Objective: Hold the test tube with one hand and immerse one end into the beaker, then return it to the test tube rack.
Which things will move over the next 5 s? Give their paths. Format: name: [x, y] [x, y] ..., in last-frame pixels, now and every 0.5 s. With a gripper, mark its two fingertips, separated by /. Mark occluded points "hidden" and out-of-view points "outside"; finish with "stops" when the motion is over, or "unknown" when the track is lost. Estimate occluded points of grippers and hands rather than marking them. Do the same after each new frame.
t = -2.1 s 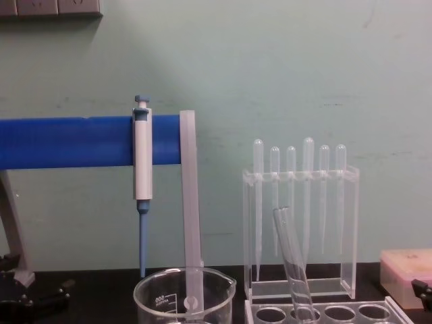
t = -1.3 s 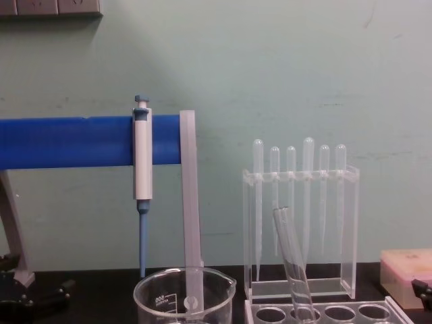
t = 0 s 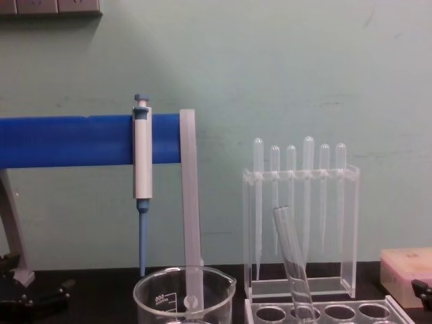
glass test tube: [300, 296] [300, 296] [300, 296] [300, 296] [300, 296] [300, 296] [300, 296] [300, 296] [300, 296] [302, 293] [304, 287]
robot's right gripper: [420, 287]/outside [420, 287]/outside [429, 287]/outside outside [430, 280]/outside [353, 270]/[399, 232] [291, 266]/[335, 232] [261, 263]/[304, 235] [257, 259]/[294, 237] [267, 250]/[286, 239] [276, 235]/[286, 230]

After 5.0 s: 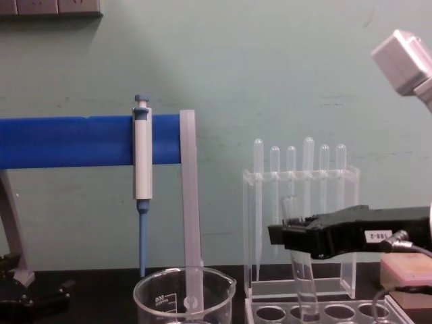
glass test tube: [304, 287] [315, 242] [315, 199] [316, 194] [312, 191] [294, 176] [250, 171] [199, 169] [183, 200] [184, 227] [183, 246]
robot's right gripper: [276, 235]/[286, 230] [293, 179]/[304, 175] [295, 136]/[306, 134] [296, 134]/[307, 131] [295, 135]/[307, 132] [280, 122]/[291, 119] [217, 95]/[229, 93] [175, 113]/[188, 110] [160, 143]/[173, 139] [161, 172]/[174, 167] [160, 190]/[173, 184]

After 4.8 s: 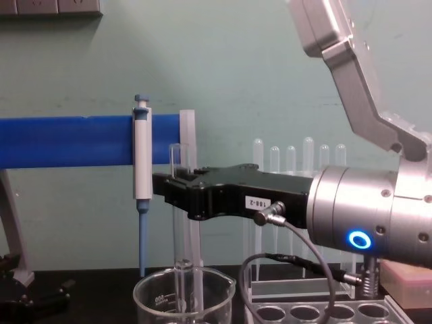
glass test tube: [184, 239] [183, 256] [183, 270] [183, 273] [184, 275] stops
robot's right gripper: [160, 183]/[173, 178] [159, 202]/[172, 196] [159, 217]/[172, 210] [161, 225]/[173, 219] stops

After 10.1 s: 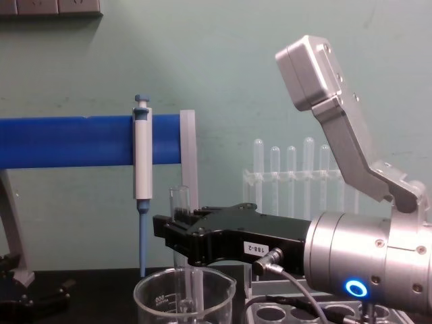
glass test tube: [184, 277] [184, 277] [182, 256] [179, 212] [200, 180] [251, 165] [304, 176] [317, 212] [317, 238] [317, 247] [317, 250]
robot's right gripper: [161, 225]/[174, 219] [161, 225]/[174, 219] [158, 205]/[171, 199] [156, 157]/[169, 152] [161, 115]/[174, 111] [217, 95]/[230, 92] [282, 119]/[294, 115] [296, 155]/[308, 150] [297, 181]/[308, 176] [297, 193]/[308, 188] [297, 193]/[308, 188]

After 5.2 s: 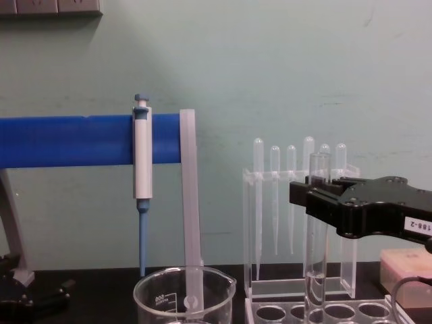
glass test tube: [317, 250] [319, 258] [318, 268] [316, 278] [318, 288] [317, 296] [316, 303] [317, 311] stops
robot's right gripper: [297, 193]/[308, 187] [300, 200]/[312, 194] [296, 214]/[308, 207] [296, 223]/[308, 216] [298, 233]/[309, 227] [297, 244]/[308, 238] [288, 246]/[313, 232] [292, 233]/[339, 208] [357, 220]/[409, 194] [430, 243]/outside [430, 283]/outside

